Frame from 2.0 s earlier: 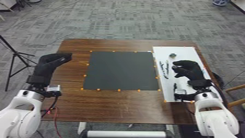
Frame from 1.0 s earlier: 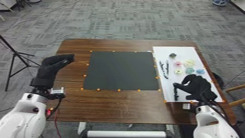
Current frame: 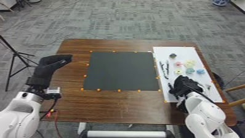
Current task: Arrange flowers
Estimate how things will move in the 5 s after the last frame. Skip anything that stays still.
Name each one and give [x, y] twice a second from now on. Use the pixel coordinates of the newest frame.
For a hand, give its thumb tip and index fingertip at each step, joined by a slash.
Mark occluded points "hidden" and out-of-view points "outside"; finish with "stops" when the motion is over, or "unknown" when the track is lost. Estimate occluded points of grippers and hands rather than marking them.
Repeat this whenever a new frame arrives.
short dark green stem: [173, 91] [173, 92] [158, 82] [131, 76] [111, 80] [105, 78] [100, 81] stops
left: [70, 60]/[72, 56] [70, 61]/[72, 56] [59, 61]/[61, 57] [50, 64]/[52, 59] [58, 65]/[60, 61] [69, 64]/[71, 60] [73, 63]/[74, 59] [63, 65]/[65, 60] [51, 67]/[52, 63] [46, 69]/[47, 65] [51, 71]/[52, 66]
right: [170, 92]/[175, 85] [170, 92]/[173, 86] [154, 82]/[158, 77] [126, 76]/[128, 70] [106, 81]/[108, 74] [101, 76]/[103, 70] [98, 80]/[100, 74] [118, 77]/[121, 71] [143, 72]/[148, 65] [166, 73]/[171, 66] [184, 85]/[191, 79]

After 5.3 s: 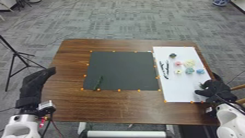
branched leafy green sprig: [208, 90] [202, 86] [168, 72] [140, 71] [124, 75] [123, 77] [122, 79] [122, 80] [120, 80] [118, 81] [116, 83]
left: [54, 72]/[55, 67] [56, 72]/[57, 67] [55, 70]/[56, 66] [59, 71]/[60, 66] [64, 71]/[64, 66] [63, 70]/[64, 66] [63, 71]/[64, 66] [64, 71]/[65, 66] [65, 71]/[66, 67] [66, 72]/[67, 67] [66, 72]/[68, 68]
right: [195, 92]/[203, 86] [191, 86]/[195, 81] [159, 71]/[162, 66] [133, 68]/[135, 64] [116, 66]/[119, 63] [109, 68]/[116, 61] [105, 72]/[114, 62] [108, 63]/[117, 56] [111, 60]/[120, 55] [111, 67]/[120, 63] [111, 74]/[120, 71]

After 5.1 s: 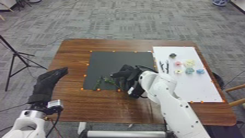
V-shaped dark green stem: [165, 70] [165, 70] [165, 70] [165, 70] [165, 70] [165, 70] [165, 70] [164, 69] [160, 57] [148, 65] [139, 78]
right: [111, 76]/[120, 72] [120, 80]/[130, 75] [116, 86]/[126, 81] [121, 84]/[130, 78] [137, 76]/[146, 70] [153, 68]/[162, 61] [160, 69]/[166, 63] [160, 69]/[162, 64] [159, 55]/[162, 50] [148, 63]/[151, 58] [140, 75]/[143, 70]

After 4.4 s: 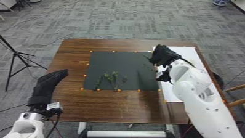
V-shaped dark green stem: [150, 62] [139, 77] [139, 79] stops
small cream-white flower: hidden [178, 72] [178, 72] [178, 72] [178, 72] [178, 72] hidden [178, 72] [178, 72] [178, 71] [171, 69]
left: [67, 74]/[68, 70] [68, 74]/[69, 70] [69, 75]/[70, 70] [69, 75]/[71, 70] [67, 74]/[68, 69] [48, 71]/[49, 66] [25, 77]/[26, 71] [45, 87]/[45, 82] [51, 86]/[52, 82] [46, 81]/[47, 77] [43, 79]/[44, 74]
right: [150, 60]/[153, 56] [140, 74]/[143, 70] [140, 75]/[144, 72] [139, 77]/[146, 73] [139, 77]/[147, 74] [145, 73]/[153, 69] [168, 70]/[173, 63] [177, 79]/[182, 71] [174, 78]/[180, 70] [171, 77]/[178, 71] [166, 73]/[171, 67]

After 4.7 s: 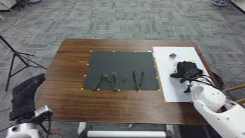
small cream-white flower: [178, 71] [167, 67] [156, 63] [128, 60] [95, 68] [85, 74] [87, 75] [90, 77] [93, 76] [95, 79] [96, 80]
left: [44, 79]/[44, 74] [43, 79]/[43, 74] [41, 79]/[42, 74] [50, 71]/[51, 66] [54, 68]/[54, 64] [54, 71]/[55, 66] [57, 73]/[58, 67] [60, 74]/[61, 68] stops
right: [170, 76]/[177, 70] [163, 71]/[167, 65] [155, 66]/[157, 61] [129, 63]/[129, 57] [98, 69]/[95, 63] [88, 75]/[84, 68] [90, 76]/[85, 69] [91, 77]/[87, 70] [95, 75]/[90, 68] [95, 74]/[93, 64] [94, 72]/[93, 64]

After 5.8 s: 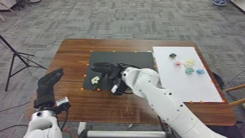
teal flower: [189, 71] [189, 71] [189, 71] [189, 71] [189, 71] [189, 71] [189, 71] [190, 71] [189, 69] [147, 64] [114, 60]
left: [62, 74]/[62, 69] [62, 74]/[62, 69] [63, 75]/[64, 69] [64, 75]/[65, 70] [64, 75]/[65, 70] [64, 75]/[65, 71] [63, 75]/[64, 70] [57, 83]/[58, 79] [41, 85]/[41, 80] [46, 80]/[46, 75] [50, 76]/[50, 71]
right: [91, 69]/[93, 64] [89, 70]/[91, 65] [90, 63]/[92, 59] [115, 61]/[117, 56] [153, 66]/[157, 60] [185, 71]/[189, 64] [187, 75]/[191, 68] [188, 74]/[191, 68] [186, 70]/[189, 65] [145, 64]/[146, 59] [113, 59]/[112, 54]

